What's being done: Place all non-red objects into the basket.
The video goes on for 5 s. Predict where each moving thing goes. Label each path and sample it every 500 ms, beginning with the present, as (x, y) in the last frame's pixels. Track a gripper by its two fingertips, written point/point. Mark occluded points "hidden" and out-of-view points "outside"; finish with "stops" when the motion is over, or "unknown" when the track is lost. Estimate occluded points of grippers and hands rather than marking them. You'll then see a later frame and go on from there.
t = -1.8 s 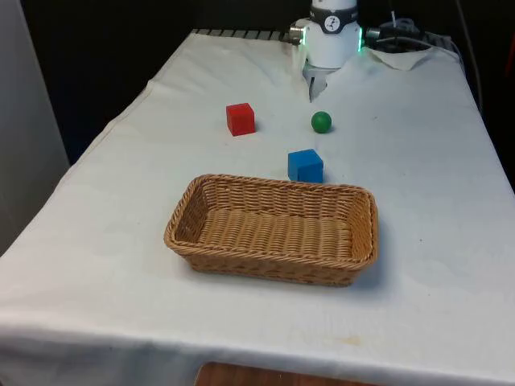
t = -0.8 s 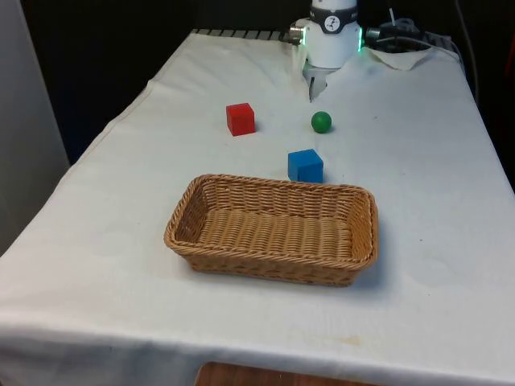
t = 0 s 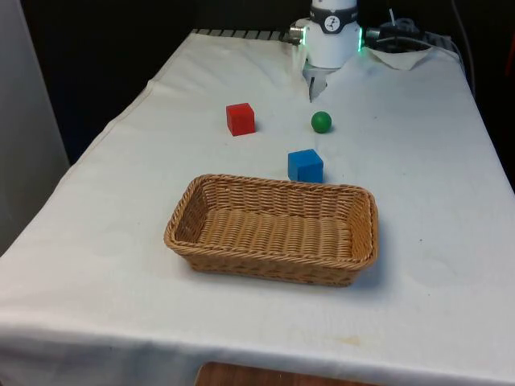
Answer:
green ball: (321, 122) (321, 122) (321, 122) (321, 122) (321, 122) (321, 122) (321, 122) (321, 122) (318, 120) (316, 118) (314, 109)
black robot gripper: outside outside (299, 8)/(349, 11) (302, 34)/(351, 36) (305, 59)/(353, 60) (308, 84)/(355, 84) (301, 101)/(346, 103) (293, 117)/(337, 121) (296, 120)/(333, 122) (299, 122)/(328, 124) (301, 116)/(326, 118)

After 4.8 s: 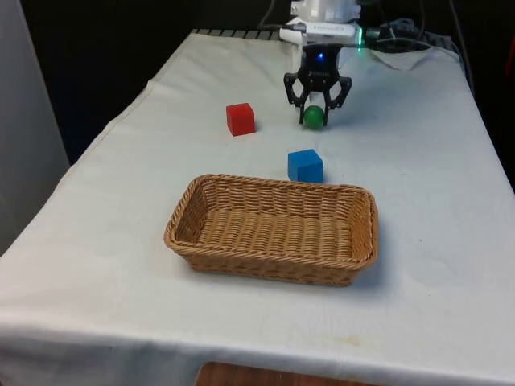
green ball: (314, 117) (315, 97) (315, 76) (309, 70) (301, 66) (294, 77) (286, 88) (277, 112) (261, 145) (253, 176) (247, 207)
black robot gripper: (301, 123)/(325, 125) (301, 104)/(327, 106) (302, 86)/(328, 87) (295, 80)/(323, 81) (286, 77)/(315, 78) (278, 88)/(309, 90) (270, 100)/(303, 102) (260, 124)/(293, 127) (244, 156)/(277, 159) (236, 187)/(270, 189) (230, 216)/(264, 217)

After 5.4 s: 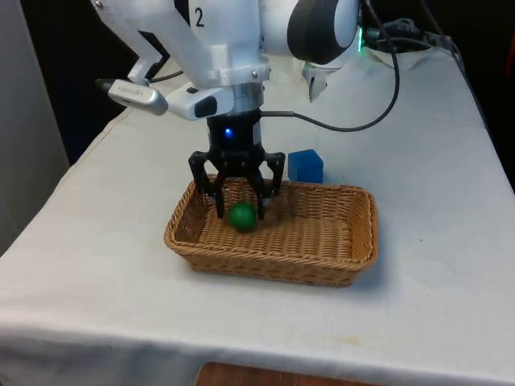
green ball: (242, 216) (257, 220) (259, 216) (260, 211) stops
black robot gripper: (220, 216)/(262, 219) (210, 211)/(269, 214) (215, 191)/(278, 191) (231, 156)/(298, 155) (246, 127)/(315, 125) (255, 125)/(324, 121) (265, 122)/(332, 116) (269, 129)/(331, 122) (273, 138)/(330, 131) (277, 146)/(331, 138) (287, 154)/(338, 144)

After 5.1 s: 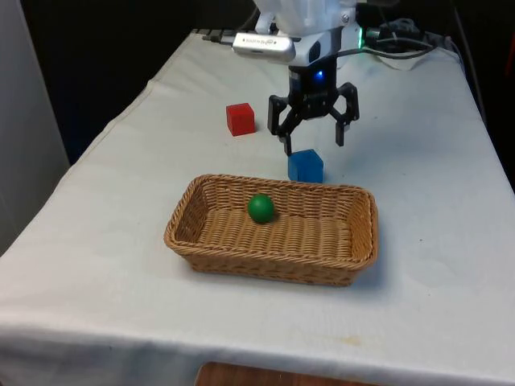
blue cube: (306, 167) (306, 167) (306, 167) (308, 167) (314, 163) (316, 144) (318, 123) (322, 109) (326, 115) (329, 132) (329, 158)
black robot gripper: (289, 155)/(340, 146) (289, 164)/(339, 154) (288, 173)/(337, 163) (291, 179)/(334, 169) (299, 177)/(328, 170) (301, 158)/(331, 151) (302, 137)/(335, 129) (305, 124)/(340, 116) (308, 130)/(345, 123) (310, 147)/(348, 141) (310, 172)/(349, 168)

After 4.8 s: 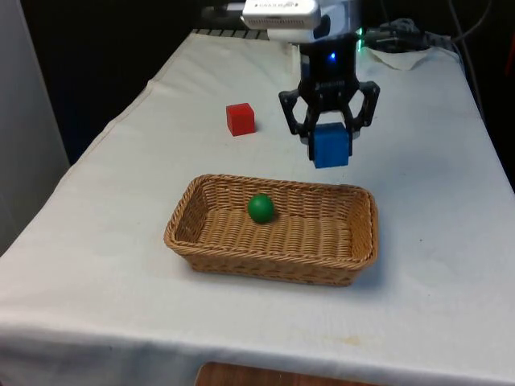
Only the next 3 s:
blue cube: (331, 146) (327, 177) (315, 202) (306, 216) stops
black robot gripper: (311, 160)/(350, 155) (308, 189)/(347, 187) (295, 213)/(334, 213) (287, 227)/(326, 227) (280, 228)/(330, 227) (272, 215)/(335, 213) (270, 177)/(335, 175)

